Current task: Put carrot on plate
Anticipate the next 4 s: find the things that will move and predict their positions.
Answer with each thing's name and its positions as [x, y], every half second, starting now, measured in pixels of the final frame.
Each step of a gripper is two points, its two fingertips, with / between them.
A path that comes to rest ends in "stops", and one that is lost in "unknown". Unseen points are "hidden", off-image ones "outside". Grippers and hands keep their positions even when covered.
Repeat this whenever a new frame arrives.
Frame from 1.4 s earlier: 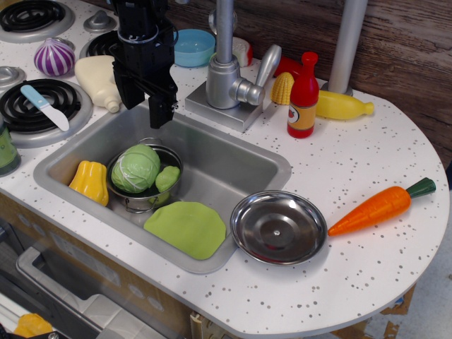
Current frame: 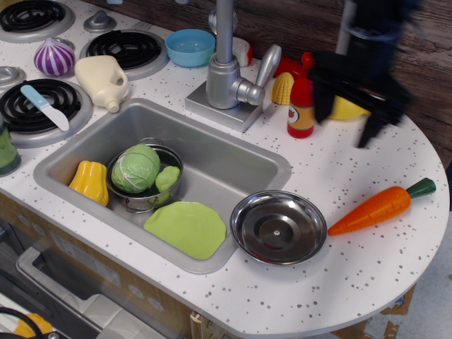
orange toy carrot: [382, 208] [382, 208] [381, 207] [380, 207] [367, 191] [336, 150] [306, 110] [212, 138] [191, 182]
black robot gripper: [320, 122]/[362, 147] [386, 171]/[432, 199] [387, 188]/[429, 214] [372, 198]/[407, 220] [351, 187]/[383, 207] [322, 147]/[352, 168] [292, 107]/[321, 128] [202, 134]/[230, 150] [181, 177]/[209, 191]

